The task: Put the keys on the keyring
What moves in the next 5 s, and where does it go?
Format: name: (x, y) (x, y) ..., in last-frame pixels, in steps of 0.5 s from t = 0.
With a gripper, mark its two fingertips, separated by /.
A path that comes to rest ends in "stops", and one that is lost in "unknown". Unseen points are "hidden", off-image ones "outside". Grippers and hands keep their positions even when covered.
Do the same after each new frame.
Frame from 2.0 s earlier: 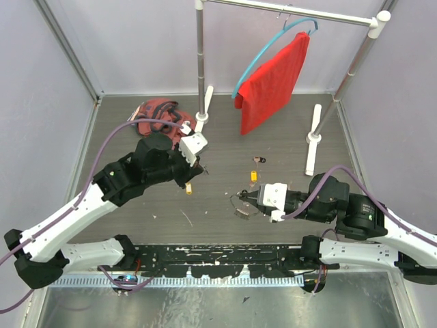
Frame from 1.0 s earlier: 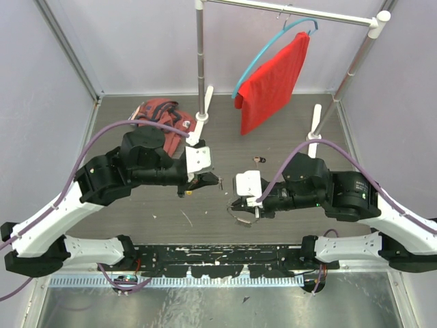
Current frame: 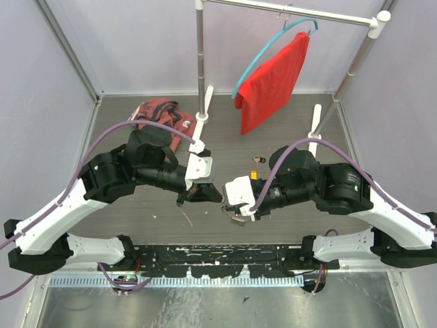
large metal keyring: (236, 213) (235, 213) (233, 213) (230, 215) (236, 218) (239, 207) (242, 210) (247, 209) (241, 215) (235, 219) (232, 219)
small key with black tag: (223, 203) (221, 207) (222, 208) (221, 204) (213, 195) (214, 193) (212, 209) (209, 212) stops
robot's left gripper: (222, 200)/(222, 200) (221, 203)/(221, 203) (222, 204)/(222, 204) (219, 202)/(219, 202) (211, 193)/(211, 193) (214, 193)/(214, 193) (208, 209)/(208, 209) (207, 204)/(211, 209) (206, 183)/(213, 197) (221, 194)/(224, 209) (227, 203)/(228, 210)
robot's right gripper: (227, 208)/(227, 207) (226, 207)/(226, 206) (226, 207)/(226, 206) (227, 207)/(227, 206) (232, 208)/(232, 207) (235, 195)/(235, 195) (239, 197)/(239, 197) (247, 199)/(247, 198) (239, 203)/(239, 203) (229, 207)/(229, 206) (229, 208)/(229, 207)

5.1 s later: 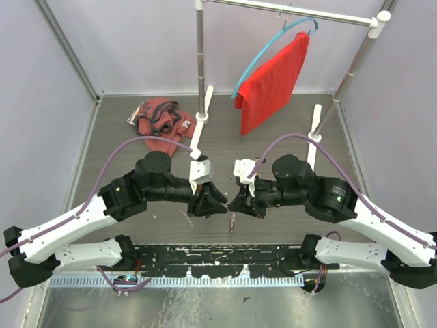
large metal keyring: (232, 219) (231, 217) (231, 197) (233, 190) (233, 190) (233, 190) (233, 189) (242, 187) (251, 185) stops
robot's left gripper: (228, 203)/(228, 210) (228, 204)/(228, 204) (226, 188)/(226, 188) (225, 179)/(225, 179) (225, 178)/(225, 178) (225, 177)/(225, 177) (224, 177)/(227, 179) (203, 169)/(209, 172) (187, 171)/(193, 172) (187, 179)/(190, 179) (195, 177)/(202, 179)
robot's right gripper: (229, 207)/(229, 207) (230, 207)/(231, 201) (242, 195)/(252, 168) (235, 187)/(245, 160) (227, 184)/(230, 172) (228, 181)/(229, 175) (229, 179)/(229, 178) (239, 169)/(239, 168) (247, 177)/(247, 176) stops

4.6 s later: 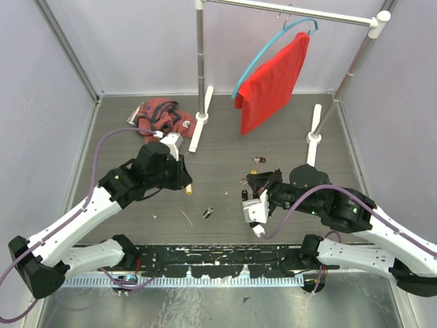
large metal keyring: (251, 187) (248, 186) (247, 186) (247, 186) (247, 187) (243, 193) (247, 195) (249, 198) (247, 200) (248, 202) (245, 205)
robot's left gripper: (188, 179)/(191, 179) (206, 176)/(213, 182) (226, 178)/(234, 188) (236, 176)/(240, 183) (241, 180)/(241, 181) (241, 181)/(241, 181) (241, 185)/(241, 185) (241, 189)/(241, 189) stops
robot's right gripper: (247, 178)/(247, 177) (247, 177)/(247, 176) (244, 178)/(244, 177) (244, 178)/(244, 177) (243, 177)/(243, 176) (245, 186)/(245, 173) (258, 198)/(261, 183) (255, 199)/(257, 183) (245, 197)/(245, 186) (242, 194)/(242, 187) (241, 191)/(241, 189)

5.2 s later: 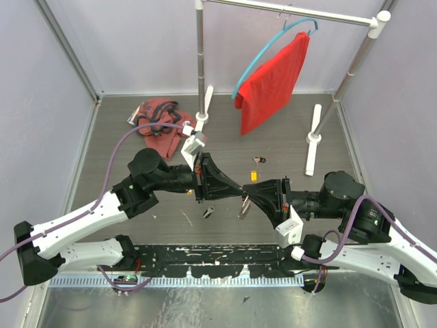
large metal keyring: (244, 205) (246, 205) (248, 205) (246, 204) (245, 204) (246, 205) (246, 204) (246, 205) (243, 204) (248, 207) (252, 210)
robot's left gripper: (243, 191)/(243, 191) (243, 191)/(243, 191) (242, 191)/(242, 191) (242, 191)/(242, 191) (243, 191)/(243, 191) (243, 191)/(243, 191) (244, 191)/(244, 191) (244, 191)/(244, 191) (244, 191)/(244, 191) (235, 184)/(237, 196) (197, 181)/(207, 186)
robot's right gripper: (240, 191)/(240, 188) (241, 190)/(241, 186) (244, 191)/(244, 187) (244, 190)/(244, 188) (244, 190)/(244, 188) (244, 191)/(244, 187) (242, 191)/(242, 188) (244, 192)/(244, 187) (244, 190)/(244, 189) (247, 192)/(247, 191) (252, 198)/(251, 196)

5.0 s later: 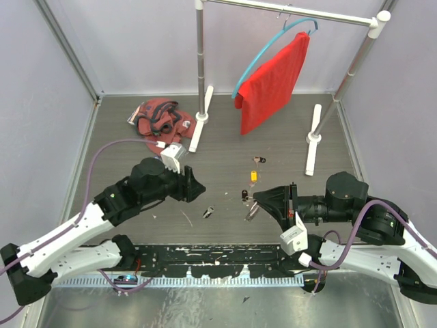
large metal keyring: (253, 210) (253, 213) (256, 214) (256, 214) (256, 213) (254, 212) (255, 214) (250, 222) (238, 218) (226, 217) (227, 218)
small key with black tag: (208, 212) (208, 212) (208, 212) (208, 212) (208, 212) (209, 209) (217, 192) (222, 187) (222, 187) (222, 192) (218, 201)
robot's left gripper: (194, 183)/(205, 187) (198, 192)/(207, 194) (212, 199)/(218, 201) (212, 204)/(215, 206) (212, 205)/(213, 206) (213, 203)/(213, 203) (216, 185)/(216, 185) (219, 180)/(219, 180) (222, 178)/(222, 178) (222, 188)/(222, 188) (218, 196)/(218, 196)
robot's right gripper: (252, 198)/(251, 197) (251, 200)/(251, 199) (254, 201)/(254, 200) (254, 201)/(254, 200) (254, 201)/(254, 200) (254, 201)/(254, 200) (255, 204)/(255, 203) (250, 211)/(249, 209) (236, 207)/(235, 205) (231, 209)/(230, 208) (230, 209)/(229, 207)

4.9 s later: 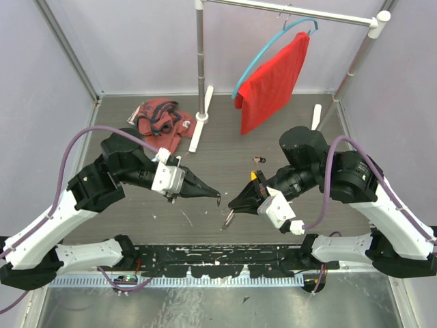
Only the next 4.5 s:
large metal keyring: (228, 219) (227, 217) (227, 217) (226, 216) (225, 215) (225, 215) (227, 213) (230, 204) (232, 187) (233, 170)
small key with black tag: (218, 200) (218, 202) (218, 204) (218, 205) (218, 206) (220, 205) (219, 207) (223, 201) (222, 182) (225, 165)
robot's left gripper: (219, 195)/(219, 195) (218, 197)/(218, 197) (218, 198)/(218, 198) (218, 200)/(218, 200) (218, 202)/(218, 202) (218, 203)/(218, 203) (218, 204)/(218, 204) (219, 197)/(217, 203) (223, 171)/(223, 192) (222, 158)/(226, 175)
robot's right gripper: (230, 209)/(229, 207) (226, 206)/(225, 205) (225, 205)/(224, 203) (225, 205)/(224, 203) (224, 204)/(223, 202) (225, 203)/(224, 201) (228, 200)/(227, 199) (229, 192)/(228, 190) (232, 175)/(232, 174) (234, 156)/(234, 154)

